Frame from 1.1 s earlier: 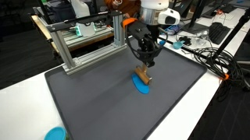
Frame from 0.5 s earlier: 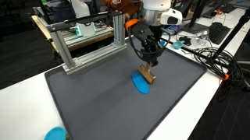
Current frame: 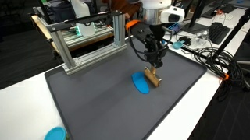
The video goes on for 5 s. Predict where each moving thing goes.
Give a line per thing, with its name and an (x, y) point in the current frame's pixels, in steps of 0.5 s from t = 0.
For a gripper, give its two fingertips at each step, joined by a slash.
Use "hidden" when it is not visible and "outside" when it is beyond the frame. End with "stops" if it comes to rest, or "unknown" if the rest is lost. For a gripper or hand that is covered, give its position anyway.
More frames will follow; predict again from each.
wooden roller: (153, 74) (146, 73) (141, 74) (132, 77) (132, 78) (138, 63) (141, 53) (149, 40) (150, 29) (143, 27) (134, 32)
gripper: (156, 63)/(151, 58) (147, 61)/(143, 56) (144, 64)/(140, 58) (135, 66)/(132, 60) (135, 67)/(132, 61) (144, 49)/(140, 45) (145, 30)/(141, 26) (149, 25)/(146, 22) outside (133, 2)/(138, 2) (127, 9)/(133, 8)

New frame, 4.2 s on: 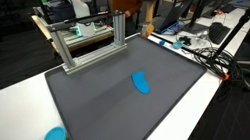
wooden roller: (148, 25) (139, 29) (131, 33) (123, 36) (119, 34) (116, 29) (110, 28) (108, 27) (107, 27) (107, 28) (108, 29)
gripper: outside (127, 3)/(132, 3) (127, 14)/(133, 13) (121, 17)/(127, 16) (116, 16)/(122, 15) (112, 11)/(118, 10) (105, 10)/(112, 9) (103, 11)/(110, 10) (103, 11)/(109, 10) (100, 10)/(111, 8) (98, 4)/(112, 2)

